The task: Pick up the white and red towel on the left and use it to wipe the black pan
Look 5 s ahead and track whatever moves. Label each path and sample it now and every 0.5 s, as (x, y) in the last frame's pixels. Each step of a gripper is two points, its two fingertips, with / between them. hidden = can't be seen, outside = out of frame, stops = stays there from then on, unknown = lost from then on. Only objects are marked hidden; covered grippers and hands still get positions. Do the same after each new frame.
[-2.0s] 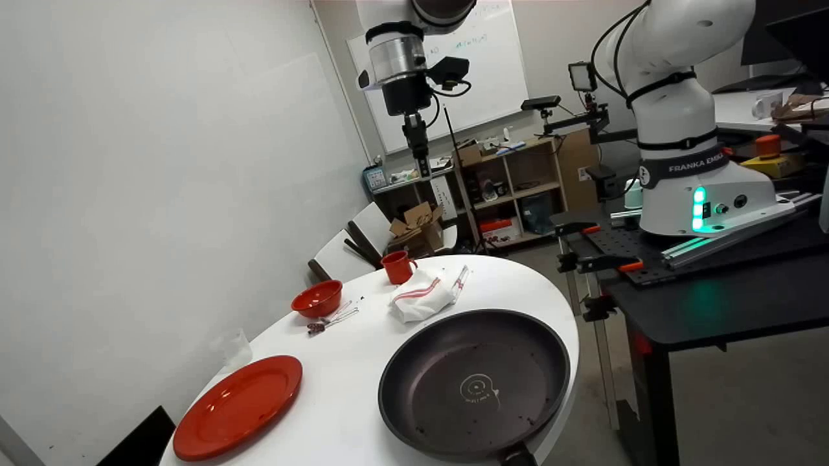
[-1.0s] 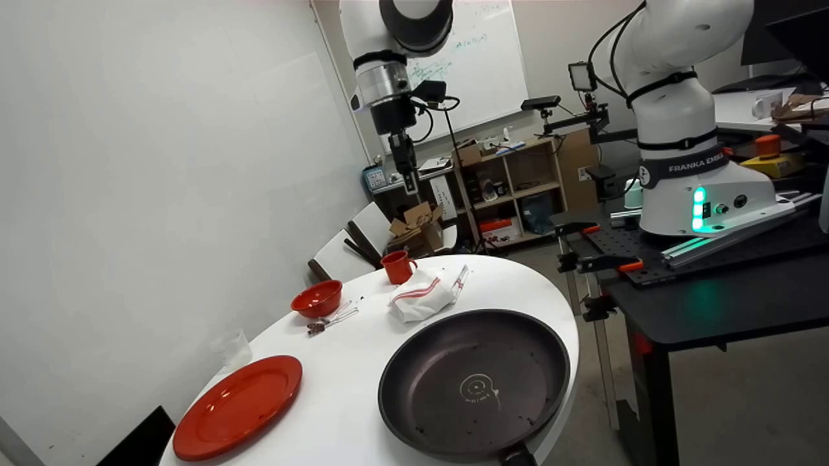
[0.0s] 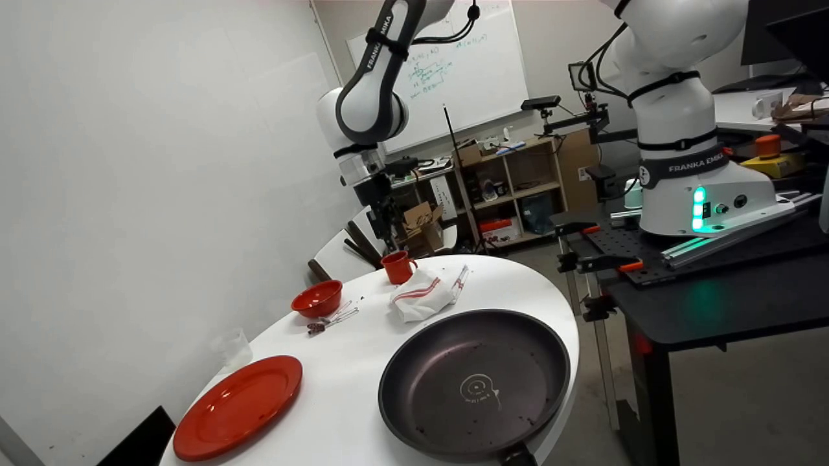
gripper: (404, 240)/(395, 253) (419, 249)/(420, 264) (404, 244)/(411, 258) (392, 265)/(401, 278) (392, 270)/(402, 283) (399, 279)/(408, 293) (403, 291)/(412, 304) (404, 300)/(414, 313) (405, 302)/(409, 307) (404, 304)/(405, 306) (400, 297)/(401, 299)

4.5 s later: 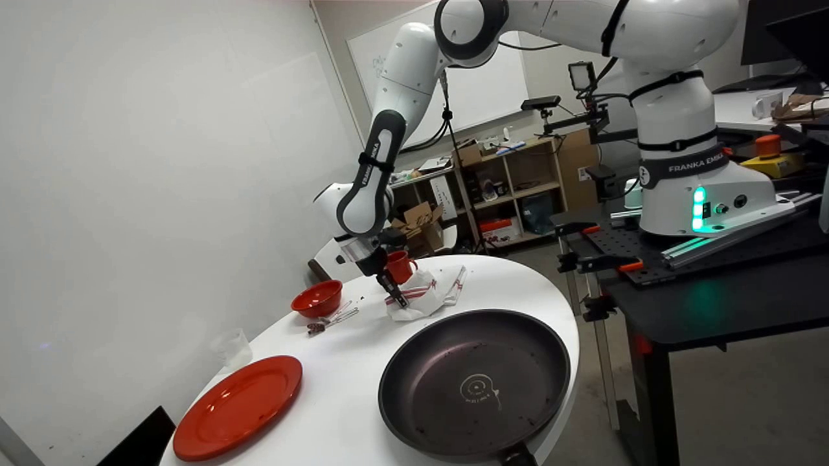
white towel with red stripes: (416, 296) (413, 290) (419, 297) (432, 323) (442, 350) (445, 371) (446, 377) (452, 386) (461, 397) (470, 408) (475, 412)
gripper: (404, 304)/(405, 306) (400, 296)/(401, 298) (403, 298)/(405, 299) (412, 329)/(415, 331) (424, 359)/(427, 361) (428, 384)/(432, 386) (428, 389)/(434, 391) (428, 388)/(433, 390) (431, 397)/(436, 399) (450, 425)/(457, 427) (459, 437)/(467, 438)

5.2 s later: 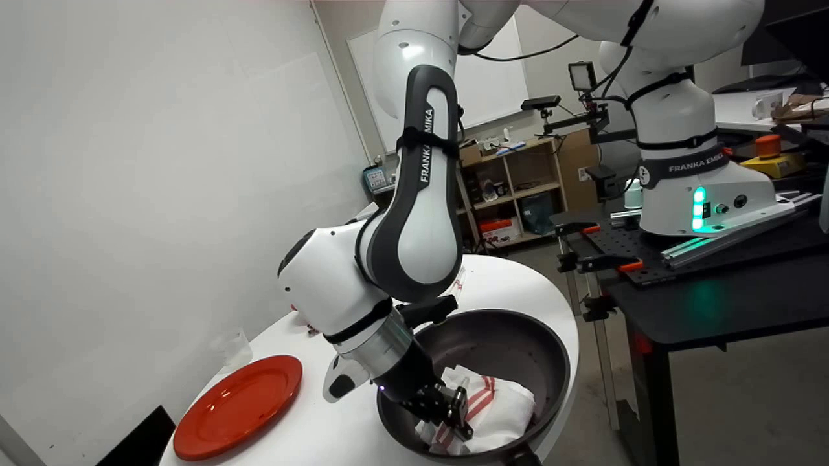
white towel with red stripes: (477, 413) (480, 409) (485, 404) (500, 397) (514, 389) (522, 377) (523, 363) (524, 349) (519, 339) (506, 335) (478, 339)
black frying pan: (473, 387) (480, 384) (486, 381) (496, 378) stops
gripper: (459, 436)/(467, 438) (460, 431)/(466, 433) (463, 426)/(470, 428) (477, 416)/(484, 419) (491, 405)/(497, 408) (508, 394)/(515, 397) (517, 385)/(524, 389) (509, 366)/(514, 371) (502, 352)/(506, 357) (490, 347)/(494, 352) (461, 354)/(465, 359)

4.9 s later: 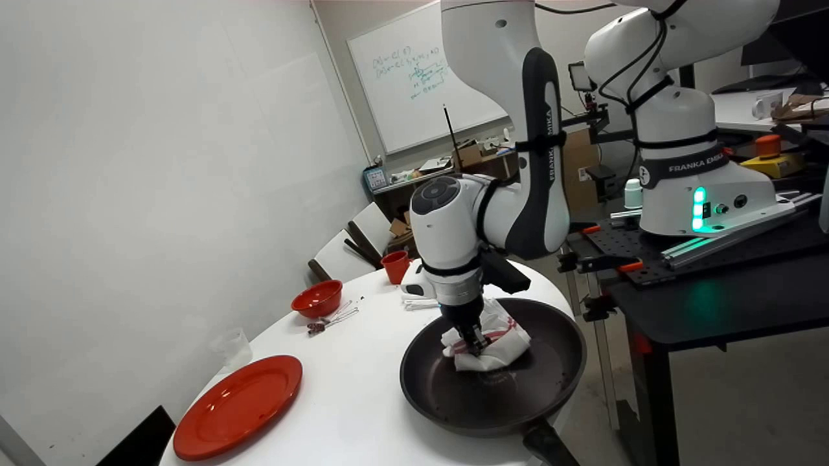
white towel with red stripes: (486, 337) (458, 347) (469, 353) (482, 358) (510, 359) (524, 357) (507, 359) (488, 363) (466, 373) (457, 390) (459, 402)
black frying pan: (494, 373) (494, 373) (494, 373) (495, 373) (495, 373) (495, 373) (493, 373) (491, 373) (491, 373) (488, 378) (483, 386)
gripper: (470, 351)/(474, 356) (441, 362)/(445, 368) (441, 366)/(445, 371) (464, 371)/(469, 377) (493, 371)/(498, 377) (506, 371)/(511, 377) (495, 372)/(500, 377) (467, 375)/(471, 380) (442, 383)/(446, 388) (439, 413)/(446, 418) (440, 426)/(447, 431)

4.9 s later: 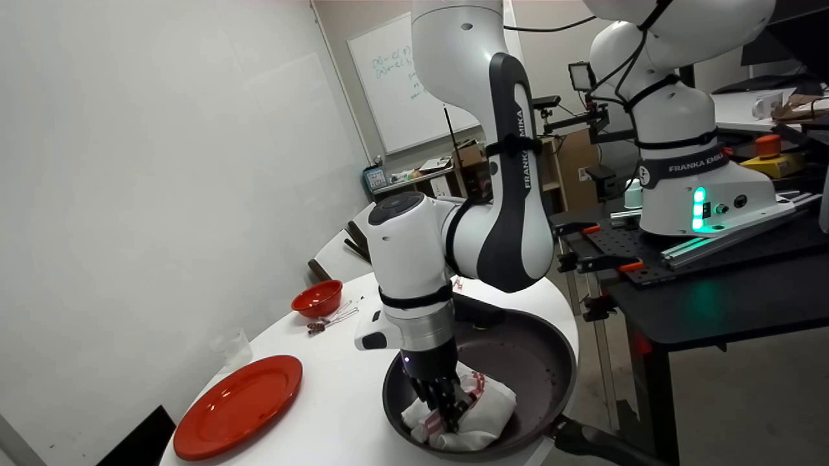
white towel with red stripes: (460, 408) (455, 386) (450, 364) (453, 352) (461, 348) (495, 346) (530, 343) (528, 336) (523, 318) (500, 274) (469, 243)
gripper: (443, 429)/(449, 434) (427, 401)/(432, 406) (428, 378)/(432, 383) (437, 359)/(440, 364) (444, 361)/(448, 365) (482, 355)/(487, 359) (514, 345)/(520, 348) (515, 342)/(521, 345) (505, 321)/(510, 324) (481, 274)/(485, 277) (453, 241)/(454, 243)

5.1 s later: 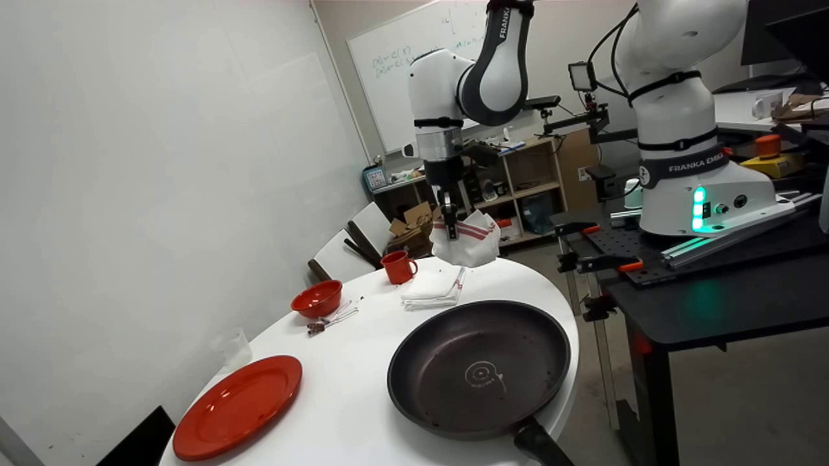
white towel with red stripes: (465, 239) (447, 232) (441, 237) (434, 243) (425, 249) (423, 256) (427, 267) (432, 277) (432, 283) stops
gripper: (451, 238)/(451, 241) (434, 228)/(433, 231) (425, 238)/(423, 241) (424, 241)/(422, 243) (414, 245)/(412, 248) (414, 256)/(412, 258) (418, 268)/(416, 271) (425, 276)/(423, 278) (426, 277)/(421, 281) (425, 270)/(413, 282) (424, 267)/(409, 281)

